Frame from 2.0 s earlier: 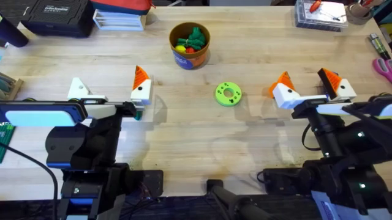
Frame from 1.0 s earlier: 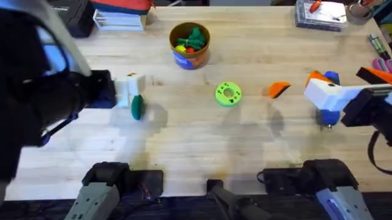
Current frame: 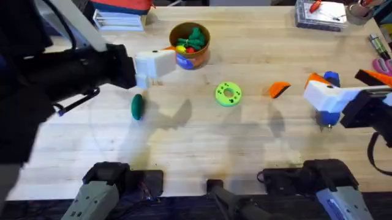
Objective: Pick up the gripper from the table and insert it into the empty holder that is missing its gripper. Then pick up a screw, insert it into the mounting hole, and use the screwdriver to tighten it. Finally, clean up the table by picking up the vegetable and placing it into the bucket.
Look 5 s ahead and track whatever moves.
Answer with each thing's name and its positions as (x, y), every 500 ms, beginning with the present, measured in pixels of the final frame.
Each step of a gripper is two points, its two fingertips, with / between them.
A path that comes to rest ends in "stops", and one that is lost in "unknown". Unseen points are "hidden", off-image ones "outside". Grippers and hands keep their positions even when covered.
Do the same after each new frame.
orange gripper finger: (279, 90) (279, 90) (279, 90) (279, 90) (279, 90) (279, 90) (279, 90) (279, 90) (282, 85) (286, 78) (257, 71)
left gripper: (151, 76)/(174, 47) (148, 77)/(188, 84) (148, 79)/(198, 109) (154, 82)/(201, 114) (159, 85)/(204, 119) (164, 89)/(206, 125) stops
right gripper: (313, 73)/(358, 71) (313, 73)/(358, 71) (313, 73)/(358, 71) (313, 73)/(358, 71) (313, 73)/(358, 71) (302, 73)/(335, 75) (280, 84)/(304, 83) (268, 93)/(295, 87) (272, 88)/(294, 85) (281, 79)/(291, 80) (257, 70)/(260, 75)

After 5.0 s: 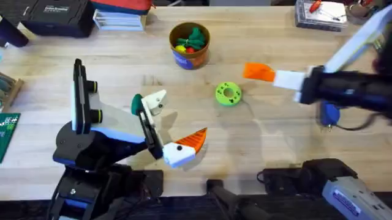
orange gripper finger: (257, 71) (211, 97) (196, 103) (182, 99) (178, 101) (171, 99) (165, 96) (159, 94) (157, 92) (157, 92) (160, 95)
left gripper: (166, 90)/(207, 128) (166, 90)/(207, 128) (166, 90)/(207, 128) (166, 90)/(207, 128) (165, 89)/(206, 126) (162, 88)/(205, 122) (158, 86)/(202, 117) (154, 84)/(200, 111) (152, 84)/(198, 108) (151, 83)/(198, 108) (157, 85)/(200, 112)
right gripper: (257, 70)/(260, 75) (213, 95)/(216, 104) (201, 99)/(204, 109) (189, 93)/(192, 105) (184, 95)/(188, 107) (178, 91)/(182, 104) (169, 88)/(173, 101) (161, 86)/(165, 99) (158, 84)/(163, 97) (156, 83)/(162, 96) (152, 84)/(164, 98)

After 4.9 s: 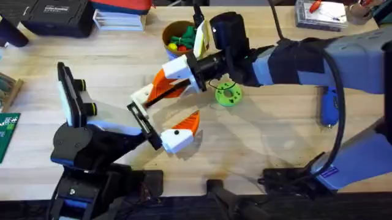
orange gripper finger: (159, 94) (167, 100) stops
left gripper: (153, 84)/(199, 110) (183, 94)/(206, 124) (188, 97)/(207, 127) stops
right gripper: (153, 83)/(163, 98) (146, 88)/(170, 101) (162, 85)/(188, 100) (209, 88)/(225, 95) (216, 101)/(230, 101) (219, 106)/(235, 99) (222, 107)/(236, 98) (230, 101)/(235, 98) (232, 98)/(236, 96) (226, 85)/(230, 84) (194, 68)/(197, 67)

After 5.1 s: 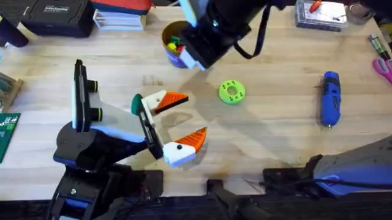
right gripper: (189, 66)/(192, 65) (168, 84)/(171, 83) (157, 98)/(160, 97) (155, 102)/(158, 101) (155, 102)/(158, 100) (156, 102)/(159, 101) (156, 102)/(159, 101) (155, 103)/(158, 101) (154, 101)/(157, 100) stops

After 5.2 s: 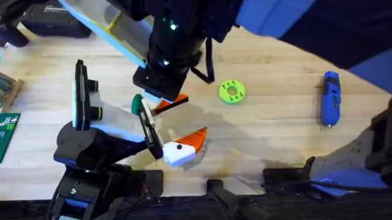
right gripper: (153, 100)/(156, 98) (153, 100)/(156, 99) (154, 101)/(157, 100) (154, 102)/(157, 100) (154, 102)/(157, 101) (156, 102)/(159, 100) (156, 102)/(160, 99) (154, 108)/(160, 97) (153, 116)/(159, 94) (187, 114)/(201, 94) (217, 130)/(233, 101)

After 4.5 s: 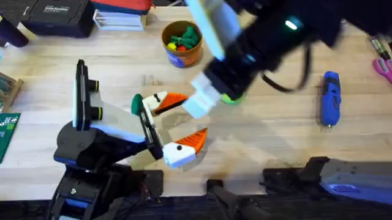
orange gripper finger: (170, 103) (169, 101) (168, 100) (170, 103) (177, 111) stops
small black screw: (157, 98) (155, 97) (154, 96) (156, 100) (161, 110) stops
left gripper: (189, 98)/(208, 128) (188, 96)/(207, 125) (186, 95)/(205, 123) (189, 98)/(202, 118) (194, 106)/(195, 107) stops
right gripper: (187, 114)/(201, 94) (217, 130)/(233, 101) (241, 143)/(259, 107) (242, 145)/(258, 106) (242, 145)/(258, 106) (245, 142)/(263, 104) (258, 128)/(284, 98) (271, 114)/(304, 92) (305, 92)/(344, 81) (327, 78)/(371, 76) (315, 84)/(349, 87)

